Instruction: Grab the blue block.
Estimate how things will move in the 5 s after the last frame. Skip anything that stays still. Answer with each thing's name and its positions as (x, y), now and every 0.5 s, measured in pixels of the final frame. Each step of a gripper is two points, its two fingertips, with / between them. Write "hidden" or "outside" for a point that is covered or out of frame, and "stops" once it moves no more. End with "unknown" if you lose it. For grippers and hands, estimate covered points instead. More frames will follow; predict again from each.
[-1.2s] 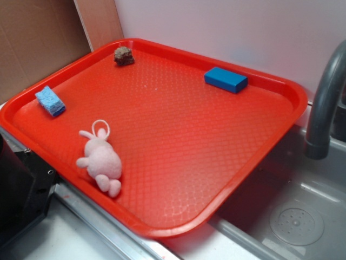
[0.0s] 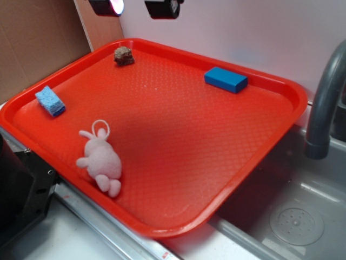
blue rectangular block: (226, 80) (226, 80) (226, 80) (226, 80) (225, 81) (225, 81) (225, 81) (225, 81) (224, 82) (224, 86) (229, 89)
robot's right gripper: (124, 15)/(167, 15) (126, 14)/(169, 14) (186, 30)/(226, 28) (187, 69)/(225, 72) (189, 80)/(227, 83) (160, 95)/(200, 100) (183, 46)/(221, 48) (202, 51)/(239, 55) (200, 73)/(237, 78) (188, 87)/(227, 92) (181, 78)/(221, 80)

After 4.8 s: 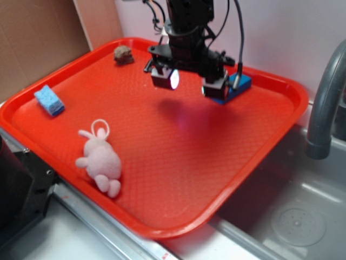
blue rectangular block: (229, 89) (229, 89) (229, 89) (229, 89) (227, 88) (217, 86) (212, 86) (212, 86) (212, 86) (216, 87) (196, 69)
robot's right gripper: (178, 85)/(218, 90) (196, 49)/(234, 44) (211, 67)/(243, 72) (213, 71)/(244, 81) (210, 77)/(241, 90) (212, 80)/(229, 86) (202, 68)/(225, 76) (192, 36)/(229, 45) (193, 46)/(229, 56) (205, 86)/(235, 99) (219, 88)/(246, 100)

